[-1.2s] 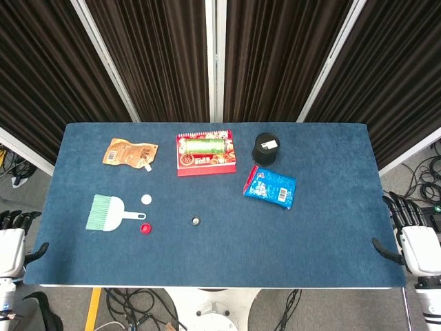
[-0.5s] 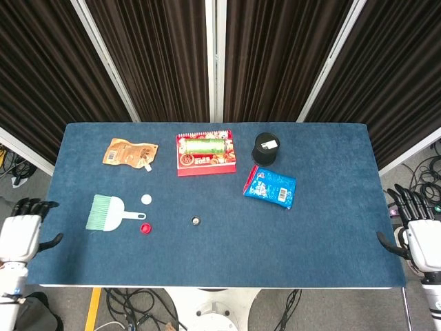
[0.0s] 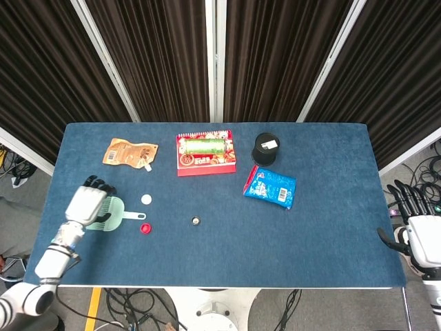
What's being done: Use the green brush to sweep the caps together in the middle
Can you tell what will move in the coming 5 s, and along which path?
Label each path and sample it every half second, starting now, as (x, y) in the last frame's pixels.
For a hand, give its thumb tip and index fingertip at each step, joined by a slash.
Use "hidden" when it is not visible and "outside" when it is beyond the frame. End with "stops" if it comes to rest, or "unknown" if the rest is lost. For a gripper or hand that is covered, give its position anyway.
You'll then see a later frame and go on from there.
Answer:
green brush: (112, 213) (112, 213) (112, 213) (112, 213) (112, 213) (112, 213) (115, 213) (127, 199) (142, 191) (161, 196) (177, 201)
left robot hand: (110, 214)/(115, 191) (123, 214)/(129, 199) (127, 214)/(134, 201) (130, 214)/(138, 201) (131, 215)/(139, 202) (131, 216)/(139, 203) (128, 218)/(137, 200) (139, 199)/(144, 184) (152, 190)/(157, 176) (170, 196)/(175, 182) (186, 200)/(191, 187)
right robot hand: (378, 228)/(387, 185) (378, 230)/(388, 186) (382, 231)/(391, 187) (383, 231)/(394, 188) (384, 231)/(395, 189) (384, 232)/(396, 189) (384, 233)/(395, 189) (384, 234)/(395, 190) (385, 235)/(396, 190) (386, 237)/(398, 191) (389, 237)/(402, 192)

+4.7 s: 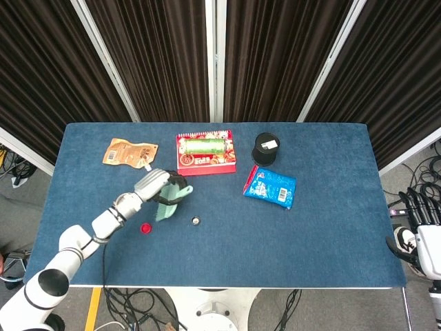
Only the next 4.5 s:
green brush: (171, 201) (182, 201) (161, 199) (134, 213) (157, 218) (188, 215) (186, 206) (148, 204) (138, 205) (136, 205)
white cap: hidden (190, 219) (190, 219) (190, 219) (190, 219) hidden (201, 212) stops
red cap: (145, 228) (145, 228) (145, 228) (145, 228) hidden hidden (195, 221) stops
small dark cap: (196, 221) (198, 222) (199, 222) (199, 222) (200, 222) (203, 221) stops
left robot hand: (180, 200)/(185, 186) (191, 200)/(196, 187) (168, 198)/(171, 183) (142, 210)/(142, 195) (165, 216)/(165, 201) (196, 214)/(197, 198) (195, 205)/(196, 190) (153, 207)/(159, 190) (89, 217)/(87, 188) (50, 224)/(39, 187)
right robot hand: (387, 237)/(399, 192) (391, 236)/(405, 191) (388, 231)/(399, 185) (382, 228)/(391, 182) (385, 229)/(394, 184) (389, 231)/(400, 185) (392, 230)/(402, 185) (386, 230)/(395, 185) (381, 232)/(390, 188) (378, 233)/(387, 190)

